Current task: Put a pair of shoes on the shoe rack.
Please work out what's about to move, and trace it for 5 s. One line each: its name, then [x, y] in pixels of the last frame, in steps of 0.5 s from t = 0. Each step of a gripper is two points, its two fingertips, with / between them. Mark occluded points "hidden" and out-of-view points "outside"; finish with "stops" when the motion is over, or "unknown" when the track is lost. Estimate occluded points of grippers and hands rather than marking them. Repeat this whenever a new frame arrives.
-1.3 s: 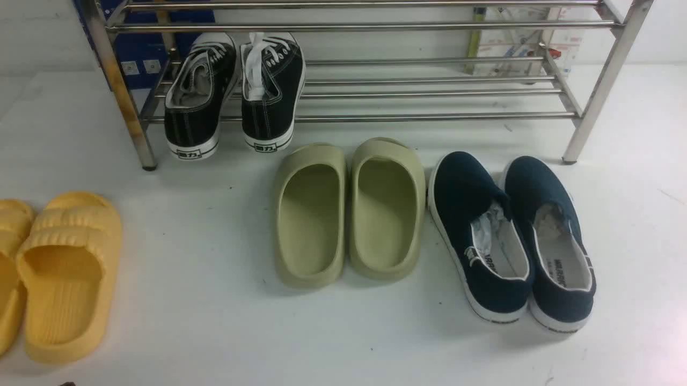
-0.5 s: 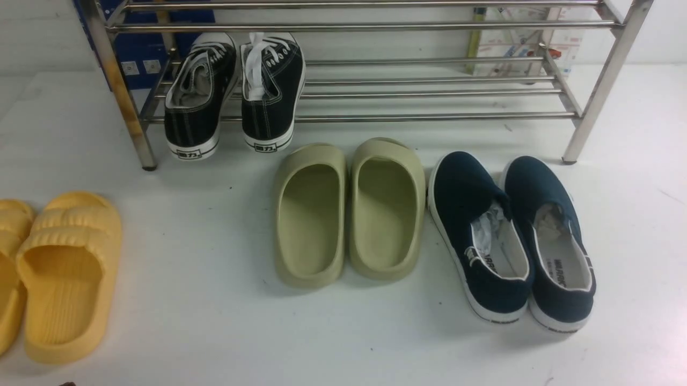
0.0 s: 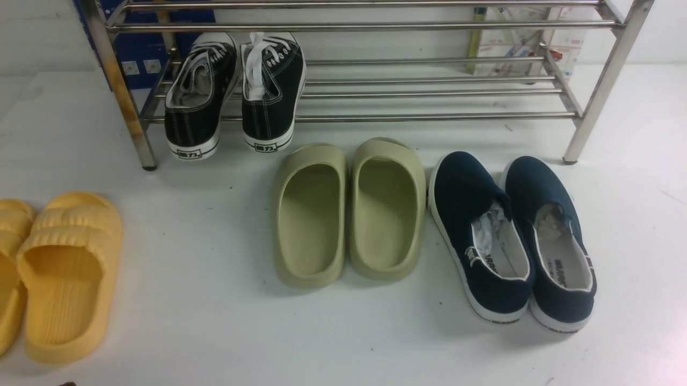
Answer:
navy slip-on shoe: [549, 242] [549, 242] [549, 242] [549, 242] [553, 242] [575, 223] [593, 196] [594, 180] [584, 178] [570, 163] [555, 130]
robot's right gripper: outside outside outside [586, 257]/[628, 264] [567, 283]/[583, 286] [608, 254]/[613, 255] [639, 244]/[645, 245] [641, 212]/[647, 212] [624, 217]/[630, 218] [604, 194]/[610, 194] [568, 166]/[572, 166]

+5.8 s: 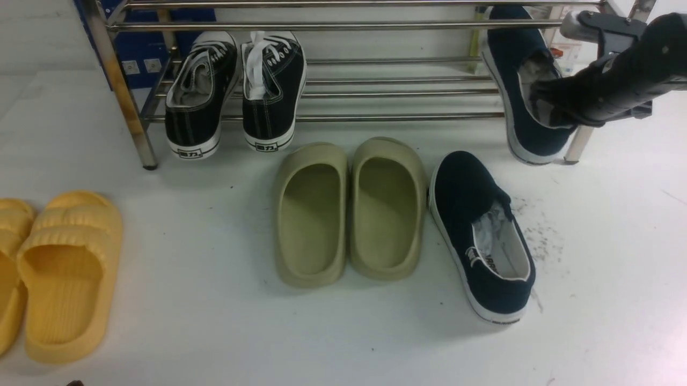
navy slip-on shoe: [528, 86] [517, 94] [515, 93] [515, 93] [514, 90] [510, 78] stops
navy slip-on shoe: [482, 236] [482, 236] [482, 236] [482, 236] [482, 236] [482, 236] [482, 236] [482, 236] [478, 224] [461, 156] [458, 102]
robot's right gripper: [551, 117]/[555, 118] [542, 110]/[552, 112] [533, 97]/[554, 103] [568, 101]/[590, 103] [547, 166]/[547, 166] [529, 142]/[529, 142] [525, 141]/[533, 143] [538, 171]/[575, 176] [502, 276]/[513, 276] [480, 167]/[483, 168] [471, 142]/[473, 143]

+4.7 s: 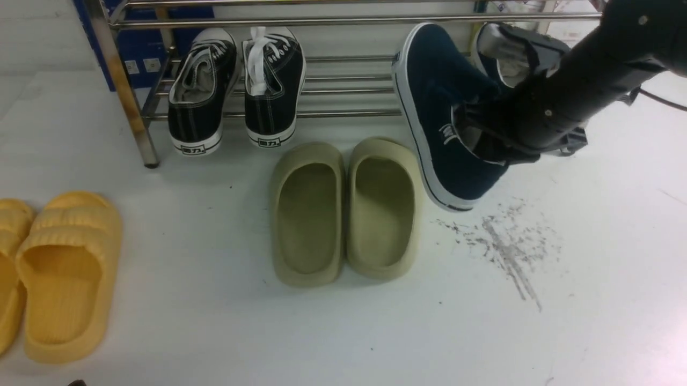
navy slip-on shoe: [452, 116] [463, 93] [454, 71] [446, 88] [442, 94] [439, 84] stops
robot's right gripper: [470, 162]/[473, 163] [470, 133]/[473, 134] [469, 106]/[471, 106] [458, 93]/[476, 99] [478, 97]/[499, 100] [452, 150]/[452, 150] [452, 143]/[452, 143] [550, 137]/[551, 137] [643, 234]/[645, 234] [666, 307]/[669, 306] [666, 342]/[670, 341]

